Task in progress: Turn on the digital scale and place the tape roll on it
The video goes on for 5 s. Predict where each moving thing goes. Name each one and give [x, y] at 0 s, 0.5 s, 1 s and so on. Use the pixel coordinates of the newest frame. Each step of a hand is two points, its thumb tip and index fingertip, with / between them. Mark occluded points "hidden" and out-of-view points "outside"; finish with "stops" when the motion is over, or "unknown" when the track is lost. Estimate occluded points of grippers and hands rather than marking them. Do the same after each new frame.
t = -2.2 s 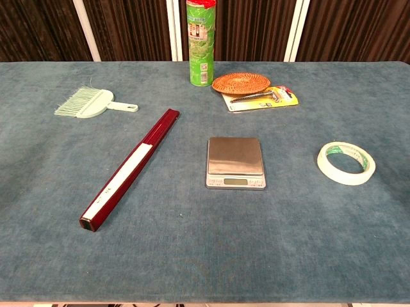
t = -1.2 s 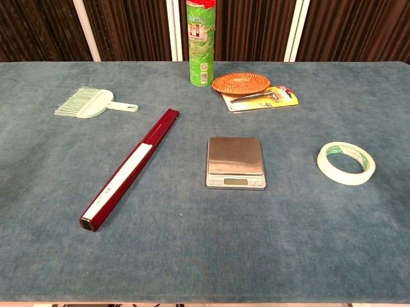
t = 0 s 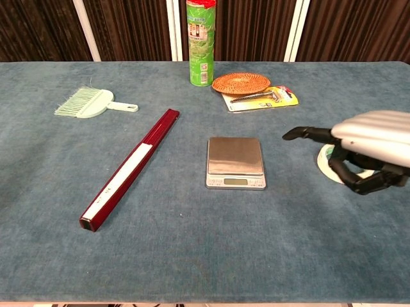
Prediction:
robot hand: [332, 162]/[284, 138] [288, 177]/[245, 156] [263, 185]/[223, 166] [253, 189]/[215, 171] [248, 192]/[211, 174] [246, 194]/[211, 178] stops

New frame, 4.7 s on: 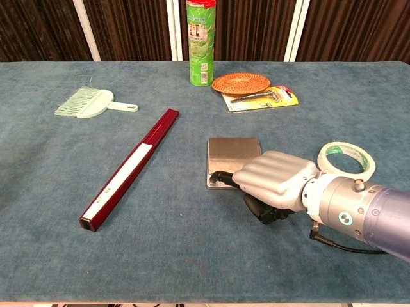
white tape roll: [346, 163] [346, 163] [346, 163] hidden hidden [346, 163] [346, 163] [346, 163] [346, 163] [328, 151] [278, 145]
robot hand: [246, 196]/[212, 180] [247, 198]/[212, 181] [246, 198]/[211, 182] [244, 176]/[212, 150] [263, 161]/[232, 122] [309, 164]/[279, 114] [338, 174]/[306, 126] [352, 181]/[320, 133] [355, 182]/[325, 138] [338, 169]/[310, 128] [289, 162]/[261, 123]

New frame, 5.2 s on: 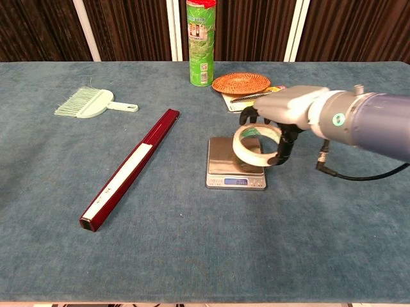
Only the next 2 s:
white tape roll: [259, 145] [241, 148] [237, 149] stops
robot hand: [270, 162]/[242, 123] [251, 165]/[225, 126] [249, 167]/[221, 127] [255, 156]/[224, 111] [265, 136]/[233, 85]

